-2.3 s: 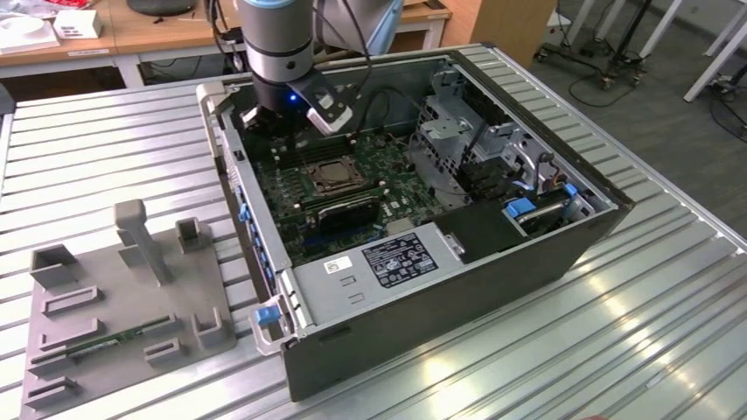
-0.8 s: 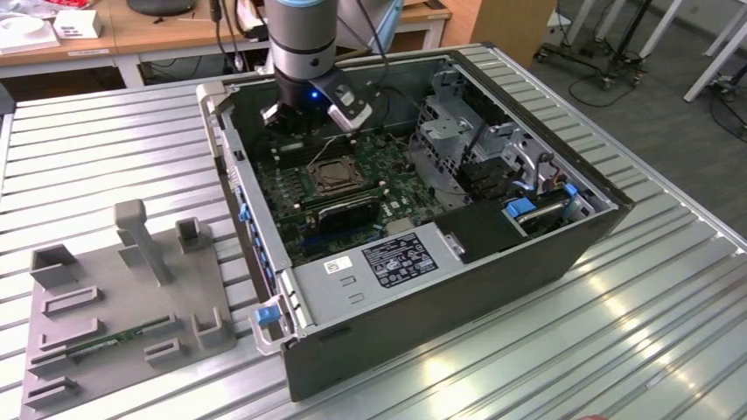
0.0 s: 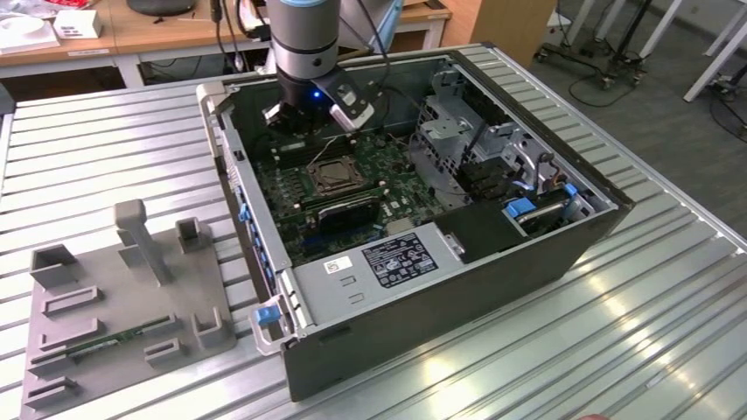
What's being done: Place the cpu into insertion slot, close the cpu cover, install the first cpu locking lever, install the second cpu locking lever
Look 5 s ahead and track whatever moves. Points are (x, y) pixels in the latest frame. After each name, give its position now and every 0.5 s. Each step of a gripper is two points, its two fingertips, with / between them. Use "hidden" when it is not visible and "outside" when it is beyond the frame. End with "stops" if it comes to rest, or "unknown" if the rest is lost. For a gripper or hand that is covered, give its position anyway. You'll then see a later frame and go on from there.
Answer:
gripper: (310, 143)/(310, 143) (311, 145)/(311, 145) (312, 147)/(312, 147) (316, 147)/(316, 148) (318, 147)/(317, 147) (317, 146)/(317, 146) (319, 146)/(319, 146) (320, 147)/(320, 147) (321, 148)/(321, 148) stops

